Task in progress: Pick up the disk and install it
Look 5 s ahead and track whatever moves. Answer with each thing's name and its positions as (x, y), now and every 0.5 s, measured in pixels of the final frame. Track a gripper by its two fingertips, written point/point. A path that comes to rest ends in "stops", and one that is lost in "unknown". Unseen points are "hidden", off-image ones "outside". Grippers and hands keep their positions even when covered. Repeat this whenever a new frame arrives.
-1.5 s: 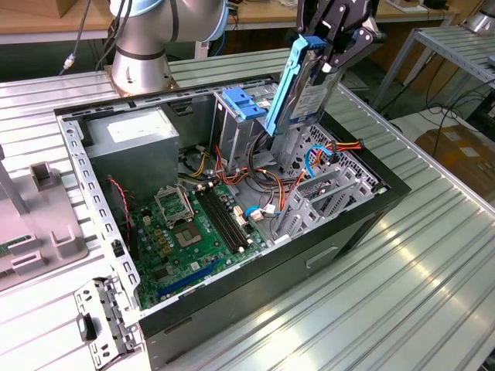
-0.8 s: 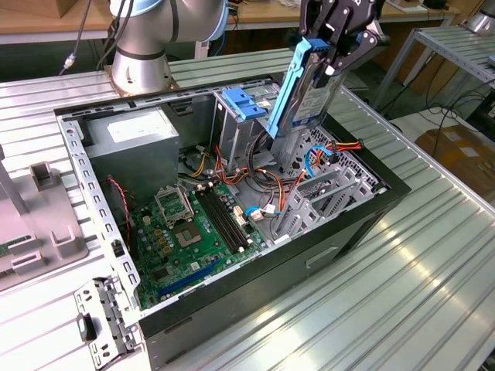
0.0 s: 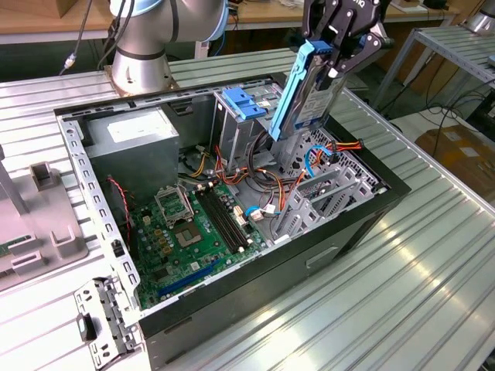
hard disk in blue caddy: (316, 89) (319, 92) (323, 96) (327, 99) (330, 101) (332, 101) (331, 103) (328, 105) (325, 107) (323, 110) (323, 116)
gripper: (310, 76)/(322, 87) (313, 78)/(324, 90) (316, 81)/(328, 93) (320, 84)/(332, 96) (324, 88)/(336, 100) (325, 88)/(338, 100) (327, 87)/(339, 99) (325, 88)/(337, 101) (317, 90)/(330, 104) (317, 95)/(329, 109) (313, 99)/(326, 113)

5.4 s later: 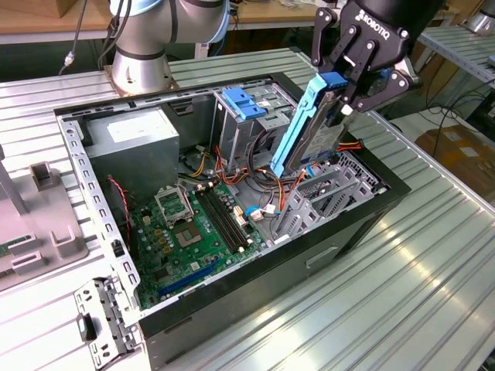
hard disk in blue caddy: (326, 121) (335, 131) (342, 138) (345, 140) (347, 141) (350, 143) (353, 145) (354, 146) stops
gripper: (318, 106)/(331, 121) (326, 115)/(340, 130) (334, 123)/(348, 139) (337, 125)/(352, 140) (342, 125)/(356, 140) (346, 126)/(360, 141) (347, 128)/(361, 143) (352, 129)/(365, 143) stops

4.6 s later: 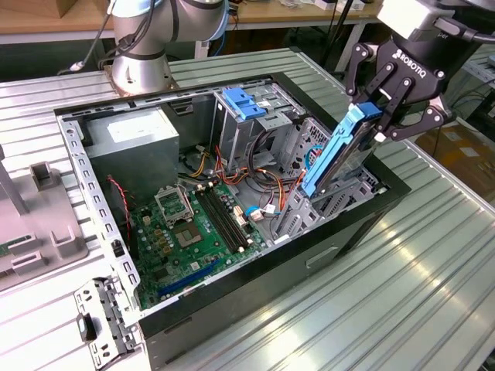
hard disk in blue caddy: (357, 148) (355, 149) (354, 151) (352, 153) (351, 155) (349, 158) (348, 159) (347, 161) stops
gripper: (351, 131)/(364, 145) (350, 133)/(363, 147) (348, 135)/(361, 149) (347, 138)/(360, 152) (345, 141)/(358, 155) (343, 144)/(356, 158) (342, 145)/(355, 159) (342, 147)/(354, 161) stops

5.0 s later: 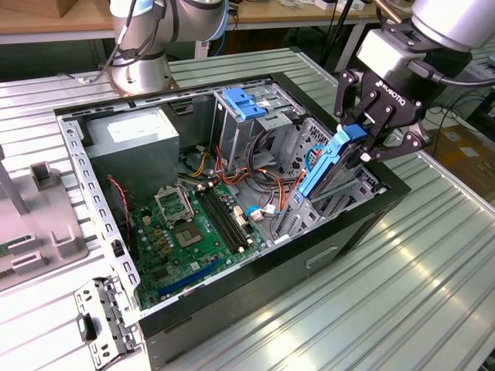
hard disk in blue caddy: (345, 163) (338, 172) (330, 181) (323, 190) (315, 200) (312, 203) stops
gripper: (340, 150)/(352, 163) (339, 151)/(351, 165) (339, 152)/(351, 166) (338, 151)/(352, 167) (337, 150)/(353, 168) (338, 151)/(351, 167) (344, 159)/(344, 159) (347, 158)/(347, 159) (354, 158)/(354, 159) stops

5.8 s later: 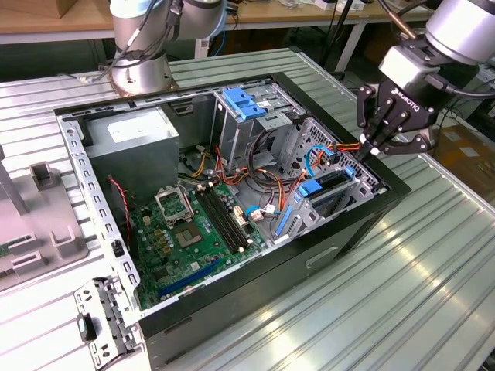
gripper: (361, 156)/(361, 157) (364, 154)/(365, 154) (364, 146)/(364, 146) (364, 147)/(364, 147) (364, 148)/(364, 148) (364, 149)/(365, 149) (365, 149)/(365, 150) (365, 150)/(365, 150) stops

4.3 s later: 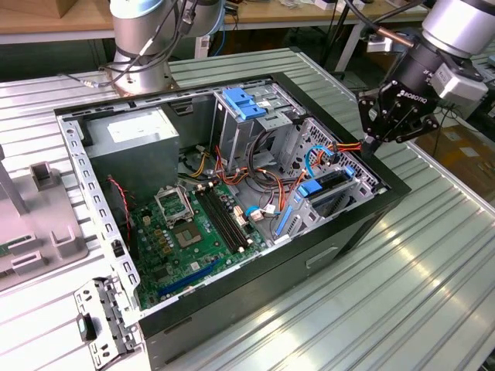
gripper: (366, 152)/(366, 152) (366, 153)/(367, 153) (367, 153)/(367, 153) (367, 154)/(368, 154) (365, 153)/(370, 154) (359, 152)/(376, 154) stops

